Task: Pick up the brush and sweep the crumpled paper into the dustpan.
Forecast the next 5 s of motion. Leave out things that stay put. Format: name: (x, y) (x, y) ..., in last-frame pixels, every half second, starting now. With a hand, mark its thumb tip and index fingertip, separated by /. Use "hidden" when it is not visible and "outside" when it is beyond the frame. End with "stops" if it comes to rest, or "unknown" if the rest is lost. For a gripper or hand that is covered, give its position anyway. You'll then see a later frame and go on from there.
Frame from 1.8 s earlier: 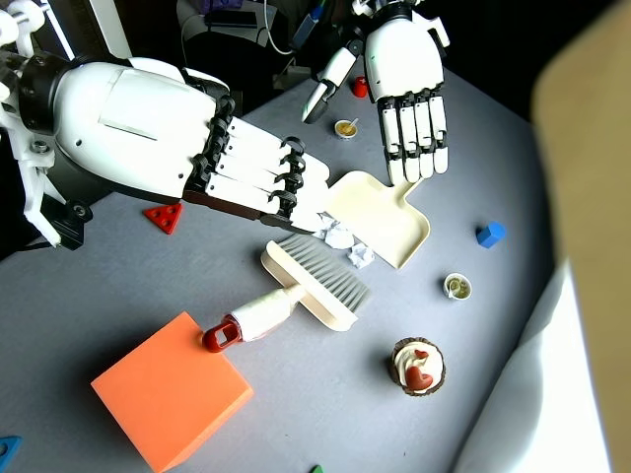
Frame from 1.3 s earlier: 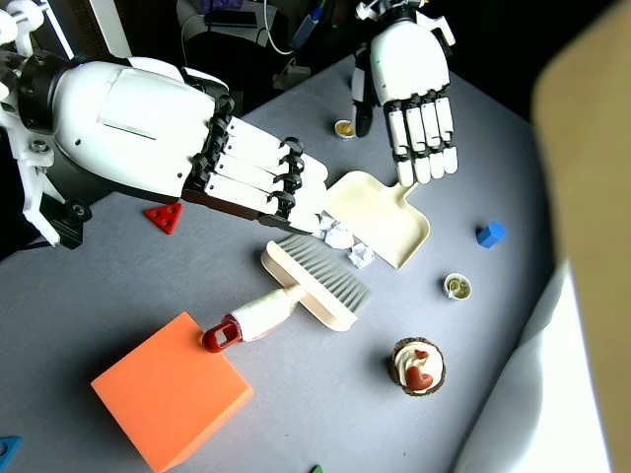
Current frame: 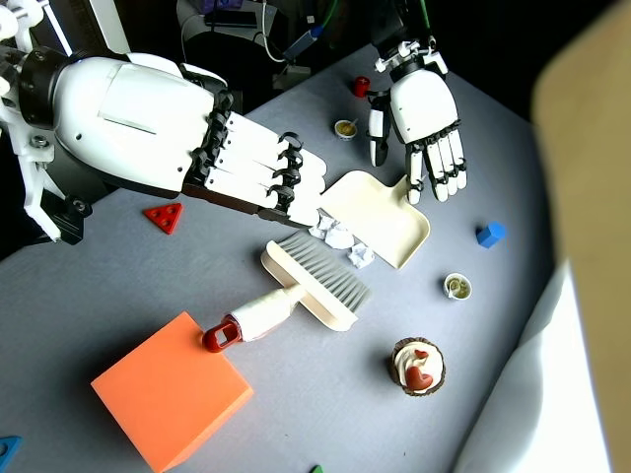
cream dustpan: (379, 217) (376, 217) (372, 212) (369, 205) (372, 209) (377, 217) (386, 224) (389, 229) (387, 232) stops
left robot hand: (225, 88)/(322, 168) (225, 88)/(322, 168) (225, 88)/(323, 166) (222, 106)/(323, 163) (217, 139)/(322, 162) (208, 171)/(322, 160) (201, 186)/(321, 159) (205, 225)/(301, 199) (216, 275)/(283, 254) (235, 273)/(320, 261) (241, 295)/(327, 293)
right robot hand: (378, 164)/(413, 202) (378, 173)/(413, 209) (384, 177)/(411, 204) (390, 175)/(409, 194) (392, 179)/(411, 197) (398, 187)/(416, 206) (410, 193)/(428, 212) (415, 196)/(433, 215) (414, 199)/(433, 218) stops

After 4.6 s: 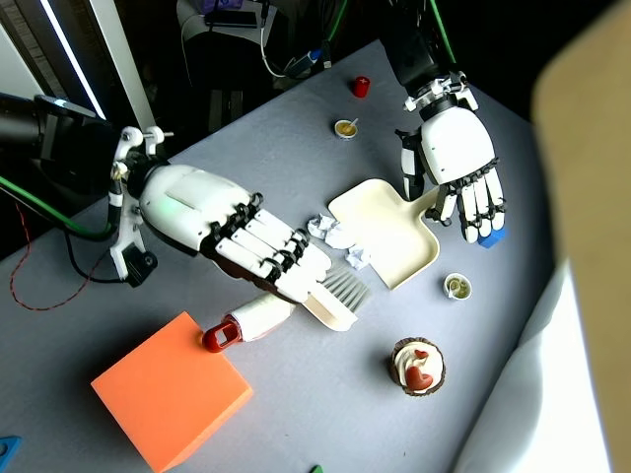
hand brush with red-tipped handle: (294, 293) (294, 293) (294, 293) (294, 293) (286, 283) (274, 277) (275, 266) (292, 226) (278, 247) (264, 242) (268, 232)
orange block: (172, 391) (172, 391) (172, 391) (172, 391) (170, 391) (169, 397) (171, 405) stops
left robot hand: (239, 273)/(327, 262) (242, 301)/(327, 301) (249, 308)/(346, 313) (250, 312)/(351, 320) (242, 318)/(326, 314) (228, 324)/(301, 309) (240, 316)/(302, 298) (293, 295)/(306, 264) (255, 320)/(286, 301) (238, 312)/(266, 294) (236, 298)/(265, 281)
right robot hand: (413, 198)/(432, 217) (408, 197)/(428, 216) (412, 196)/(431, 214) (414, 196)/(433, 214) (416, 197)/(435, 214) (419, 197)/(438, 214) (422, 197)/(442, 214) (425, 194)/(444, 211) (425, 193)/(444, 210) (424, 194)/(443, 211) (418, 194)/(437, 211)

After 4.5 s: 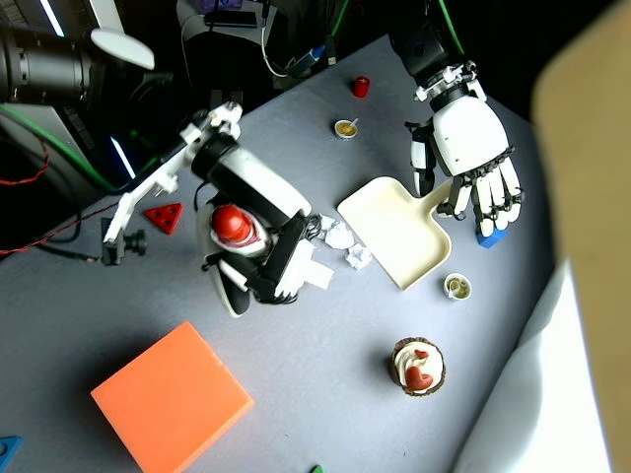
hand brush with red-tipped handle: (264, 242) (268, 232) (272, 221) (272, 221) (271, 227) (288, 220) (310, 207) (310, 209) (312, 213) (325, 206) (339, 199)
cream dustpan: (397, 231) (393, 230) (388, 229) (386, 229) (386, 229) (387, 229) (386, 229) (385, 230) (385, 231) (377, 236) (371, 239)
crumpled paper ball: (359, 257) (359, 257) (359, 257) (359, 257) (359, 257) (359, 257) (359, 256) (358, 256) (359, 254) (373, 243) (388, 231)
left robot hand: (238, 312)/(266, 294) (236, 298)/(265, 281) (235, 283)/(265, 267) (234, 278)/(262, 264) (232, 280)/(260, 268) (249, 273)/(279, 263) (270, 257)/(303, 249) (272, 252)/(304, 248) (273, 254)/(306, 250) (287, 245)/(317, 239) (305, 243)/(332, 235)
right robot hand: (424, 194)/(443, 211) (418, 194)/(437, 211) (412, 194)/(432, 211) (410, 194)/(430, 211) (410, 194)/(430, 211) (411, 194)/(430, 211) (410, 195)/(429, 212) (409, 195)/(428, 212) (408, 196)/(427, 213) (402, 201)/(421, 218) (398, 204)/(418, 221)

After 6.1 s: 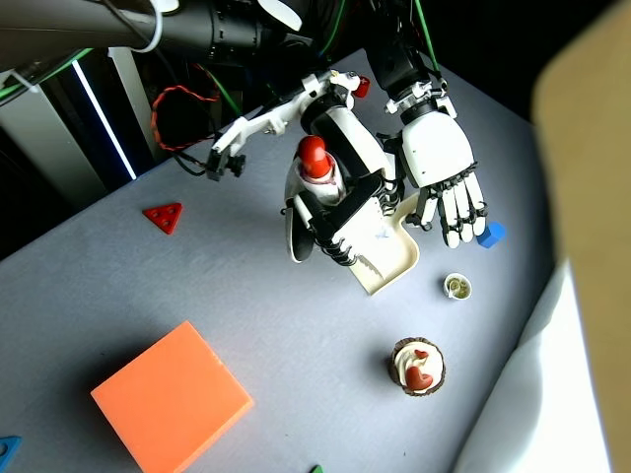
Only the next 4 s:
hand brush with red-tipped handle: (338, 208) (343, 213) (348, 216) (352, 212) (340, 199) (299, 229) (264, 255) (251, 256) (251, 287)
crumpled paper ball: (382, 231) (384, 232) (386, 233) hidden (385, 239) (383, 243) stops
left robot hand: (299, 259)/(332, 251) (306, 260)/(337, 253) (311, 261)/(341, 254) (311, 263)/(344, 254) (305, 268)/(343, 254) (265, 298)/(302, 285) (230, 313)/(278, 306) (213, 279)/(317, 293) (215, 261)/(323, 304)
right robot hand: (393, 202)/(412, 221) (395, 202)/(413, 221) (396, 202)/(414, 221) (396, 202)/(415, 221) (397, 202)/(416, 220) (393, 203)/(424, 233) (392, 203)/(434, 243) (401, 199)/(447, 239) (419, 191)/(468, 233)

